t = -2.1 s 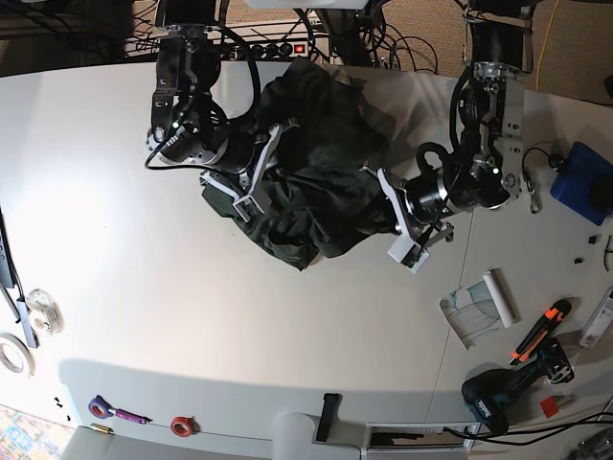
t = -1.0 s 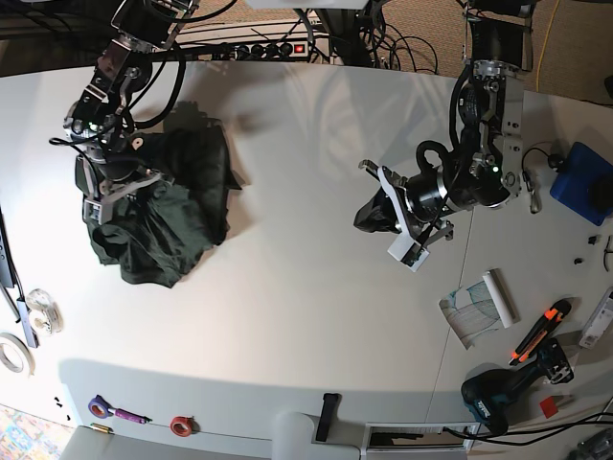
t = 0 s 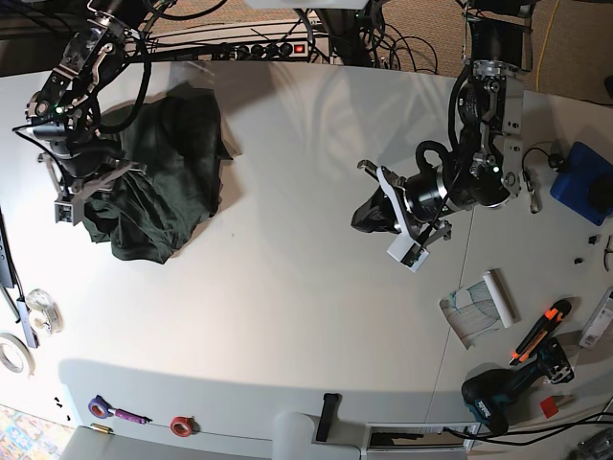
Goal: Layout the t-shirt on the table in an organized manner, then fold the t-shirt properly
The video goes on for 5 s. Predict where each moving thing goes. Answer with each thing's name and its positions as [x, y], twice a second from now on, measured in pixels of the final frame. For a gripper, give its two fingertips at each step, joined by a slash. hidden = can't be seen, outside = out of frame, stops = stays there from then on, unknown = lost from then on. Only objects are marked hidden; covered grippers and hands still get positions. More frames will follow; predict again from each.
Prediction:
dark green t-shirt: [155, 173] [155, 173] [155, 173] [155, 173] [155, 173] [155, 173] [155, 173] [155, 173] [166, 178] [172, 182] [174, 187]
robot's left gripper: [358, 232]/[358, 231] [358, 232]/[357, 231] [358, 225]/[358, 225] [331, 209]/[331, 208] [213, 193]/[213, 193] [170, 159]/[170, 158] [179, 155]/[178, 154] [194, 150]/[194, 149] [196, 146]/[196, 146] [209, 147]/[209, 147] [209, 144]/[209, 144]
robot's right gripper: [120, 185]/[109, 184] [93, 180]/[92, 180] [87, 216]/[87, 216] [75, 235]/[75, 235] [70, 193]/[69, 193] [81, 168]/[80, 168] [83, 178]/[83, 177] [96, 185]/[95, 185] [143, 217]/[142, 217] [130, 238]/[130, 238] [139, 267]/[138, 267]

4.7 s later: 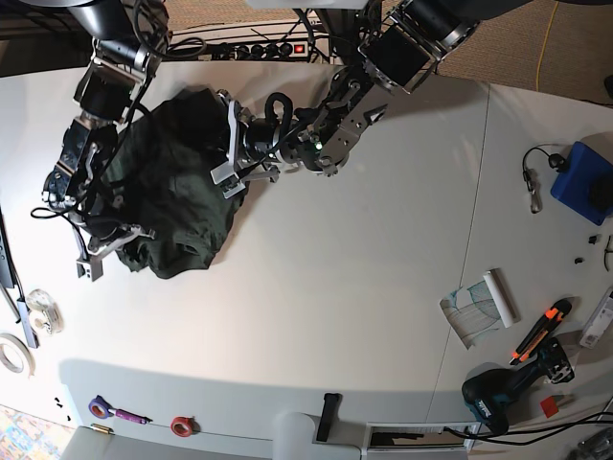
dark green t-shirt: [172, 183] [175, 189] [175, 187] [174, 185] [174, 184] [174, 184] [174, 184] [174, 184] [152, 189] [101, 183] [72, 161]
robot's left gripper: [209, 147]/[209, 147] [208, 138]/[208, 138] [208, 136]/[208, 136] [208, 136]/[208, 135] [211, 136]/[210, 135] [216, 137]/[207, 120] [219, 146]/[218, 144] [267, 185]/[267, 185] [270, 181]/[270, 180] [270, 181]/[270, 180] [271, 175]/[270, 175]
robot's right gripper: [138, 242]/[138, 242] [135, 283]/[135, 283] [128, 289]/[127, 289] [91, 204]/[91, 204] [79, 175]/[79, 174] [84, 181]/[84, 181] [91, 184]/[91, 184] [163, 192]/[163, 192] [151, 195]/[150, 195] [109, 182]/[108, 182] [77, 151]/[77, 151]

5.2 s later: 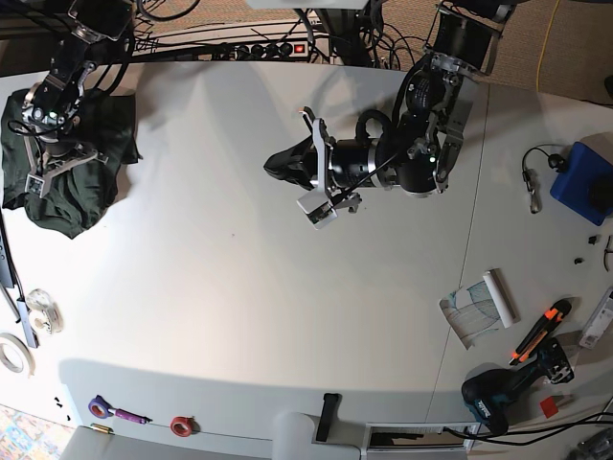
robot's left gripper: [271, 175]/[270, 175] [270, 175]/[270, 175] [266, 190]/[265, 189] [399, 233]/[398, 232] [480, 161]/[480, 161] [480, 82]/[480, 82] [477, 71]/[476, 71] [451, 13]/[450, 13] outside outside [486, 38]/[479, 35]
robot's right gripper: [77, 152]/[76, 152] [62, 177]/[61, 177] [71, 203]/[70, 203] [93, 180]/[93, 180] [121, 152]/[121, 152] [150, 88]/[150, 88] [152, 73]/[152, 73] [207, 15]/[207, 15] outside outside outside

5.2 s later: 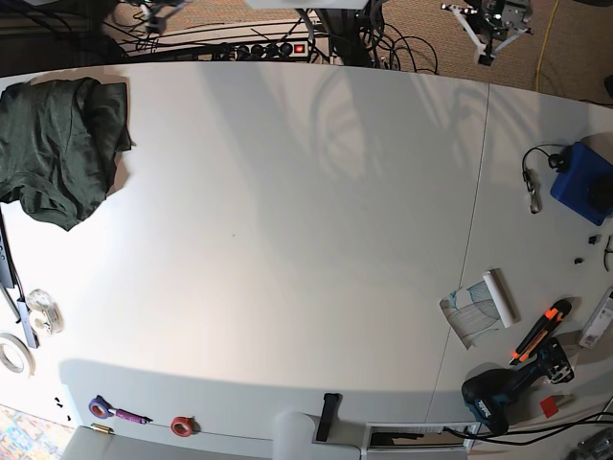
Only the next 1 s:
robot's left gripper: [479, 37]/[472, 35] [425, 10]/[419, 8] [421, 10]/[415, 9]

